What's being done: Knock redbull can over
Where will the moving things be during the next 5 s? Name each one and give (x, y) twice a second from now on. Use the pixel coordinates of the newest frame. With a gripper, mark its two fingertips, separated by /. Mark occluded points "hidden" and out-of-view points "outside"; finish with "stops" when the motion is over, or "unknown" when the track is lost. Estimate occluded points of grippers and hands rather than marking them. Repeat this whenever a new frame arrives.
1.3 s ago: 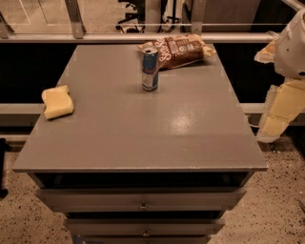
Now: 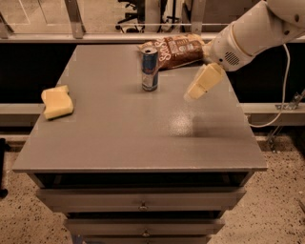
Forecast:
blue and silver Red Bull can: (150, 69) (150, 69) (150, 69) (150, 69) (150, 69) (150, 69) (144, 70) (135, 71) (113, 89) (106, 93) (107, 94)
robot gripper: (187, 98)/(198, 51) (184, 95)/(197, 51) (181, 92)/(195, 50) (173, 90)/(189, 50) (157, 88)/(174, 51) (141, 87)/(159, 53) (133, 88)/(147, 53) (128, 92)/(137, 53) (127, 93)/(132, 49) (135, 95)/(140, 47) (150, 97)/(159, 47)

